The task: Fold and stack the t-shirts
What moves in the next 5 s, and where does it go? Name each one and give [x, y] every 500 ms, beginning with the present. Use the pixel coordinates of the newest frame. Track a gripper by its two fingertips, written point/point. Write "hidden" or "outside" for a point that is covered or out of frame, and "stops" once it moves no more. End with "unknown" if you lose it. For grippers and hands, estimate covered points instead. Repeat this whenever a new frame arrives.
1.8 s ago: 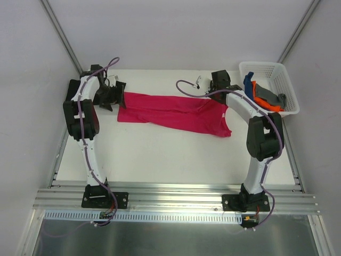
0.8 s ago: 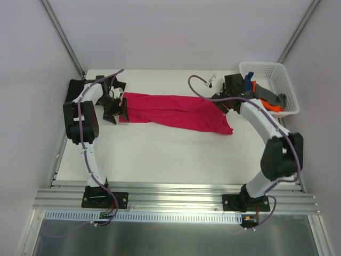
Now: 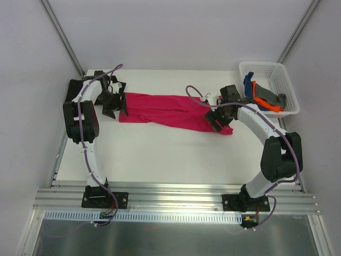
crimson t-shirt: [180, 112] [180, 112] [180, 112] [181, 113] [182, 114] [183, 117] [182, 121] [181, 125] stops
robot's left gripper: [116, 118]/[128, 116] [117, 118]/[128, 117] [120, 119]/[125, 118] [123, 120]/[123, 120] [123, 124]/[123, 124] [122, 130]/[122, 130] [119, 135]/[119, 135] [117, 141]/[117, 141] [107, 123]/[121, 125] [118, 106]/[128, 106] [126, 109]/[134, 109]
robot's right gripper: [215, 129]/[224, 120] [220, 128]/[225, 124] [225, 130]/[226, 129] [230, 130]/[230, 130] [233, 131]/[233, 131] [234, 132]/[234, 132] [235, 132]/[235, 132] [235, 129]/[235, 129] [233, 123]/[245, 116] [211, 116]/[222, 114] [202, 124]/[213, 124]

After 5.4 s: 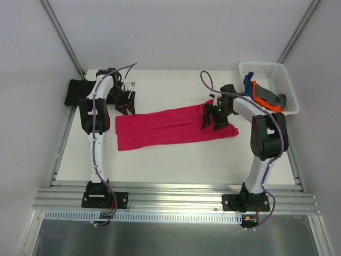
crimson t-shirt: [179, 126] [174, 126] [174, 122] stops
robot's left gripper: [128, 115]/[135, 115] [126, 133]/[132, 132] [130, 142]/[136, 141] [132, 153]/[138, 153] [137, 130]/[143, 132] [140, 134]/[145, 135] [139, 142]/[145, 142] [139, 155]/[145, 155] [144, 154]/[150, 154] [146, 146]/[152, 147] [153, 136]/[158, 138]
robot's right gripper: [202, 128]/[214, 129] [202, 115]/[213, 116] [193, 92]/[203, 92] [179, 94]/[189, 94] [185, 90]/[195, 90] [192, 106]/[203, 108] [191, 107]/[201, 109] [187, 100]/[197, 103] [188, 108]/[198, 111] [198, 104]/[208, 106] [186, 98]/[195, 101]

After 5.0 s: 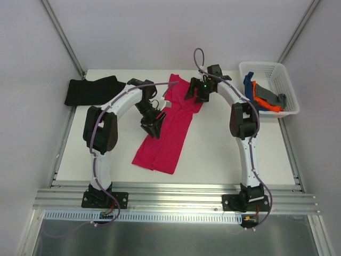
robot's left gripper: [154, 137]/[159, 139] [167, 147]/[171, 149] [171, 155]/[175, 155] [179, 164]/[184, 164] [187, 166]/[191, 167] [184, 164]/[191, 166] [149, 134]/[158, 140] [143, 150]/[151, 149] [147, 154]/[154, 151] [152, 160]/[160, 157] [150, 161]/[158, 159]
robot's right gripper: [185, 99]/[195, 102] [183, 95]/[192, 98] [183, 93]/[191, 96] [181, 90]/[189, 94] [179, 89]/[187, 92] [181, 90]/[191, 93] [197, 107]/[209, 109] [192, 147]/[203, 154] [187, 153]/[195, 161] [182, 157]/[191, 163] [185, 160]/[195, 165]

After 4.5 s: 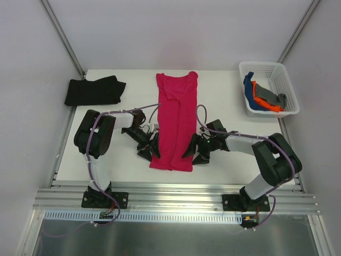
crimson t-shirt: [175, 122] [175, 122] [175, 122] [175, 122] [176, 117] [178, 108] [178, 106] stops
robot's left gripper: [152, 160]/[160, 157] [150, 161]/[158, 159] [150, 163]/[155, 162] [152, 164]/[153, 164] [154, 153]/[154, 153] [160, 129]/[160, 129] [161, 112]/[162, 112] [155, 107]/[165, 108] [155, 104]/[165, 105] [166, 115]/[174, 115] [165, 119]/[173, 119]
robot's right gripper: [183, 157]/[192, 163] [185, 160]/[195, 165] [187, 165]/[191, 168] [190, 169]/[190, 169] [197, 153]/[197, 153] [201, 132]/[201, 132] [201, 115]/[201, 115] [195, 106]/[205, 107] [194, 106]/[203, 107] [181, 116]/[189, 118] [178, 106]/[186, 109]

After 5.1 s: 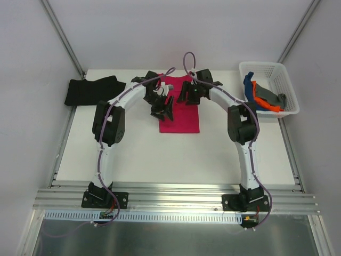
robot's left gripper: [165, 121]/[173, 121] [168, 117]/[176, 117] [168, 119]/[176, 119] [167, 116]/[175, 117] [164, 104]/[172, 104] [158, 96]/[166, 97] [158, 113]/[165, 113] [161, 108]/[169, 108] [148, 111]/[157, 111] [148, 126]/[156, 124] [151, 128]/[158, 126]
robot's right gripper: [178, 101]/[186, 104] [185, 91]/[194, 94] [189, 103]/[197, 107] [178, 124]/[186, 128] [174, 127]/[182, 130] [173, 130]/[182, 132] [173, 130]/[182, 132] [173, 130]/[182, 132] [185, 127]/[195, 128] [194, 140]/[202, 144] [192, 132]/[199, 136]

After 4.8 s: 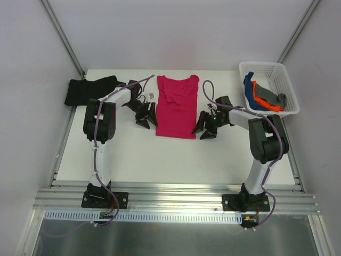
crimson t-shirt: [177, 108] [177, 108] [177, 108] [177, 108] [177, 109] [177, 110] [176, 114] [174, 121] [174, 117] [172, 111] [172, 110]
robot's left gripper: [150, 128]/[158, 126] [155, 132]/[161, 130] [157, 134]/[163, 132] [158, 135]/[162, 133] [159, 135]/[161, 134] [159, 137]/[159, 137] [160, 137]/[160, 137] [158, 142]/[158, 142] [158, 123]/[159, 123] [158, 102]/[159, 102] [148, 101]/[161, 102]
robot's right gripper: [192, 134]/[200, 138] [191, 131]/[197, 134] [189, 132]/[194, 135] [188, 135]/[193, 138] [190, 137]/[192, 138] [194, 138]/[194, 138] [198, 135]/[198, 135] [199, 136]/[199, 136] [194, 117]/[194, 117] [189, 97]/[189, 97] [183, 98]/[194, 101]

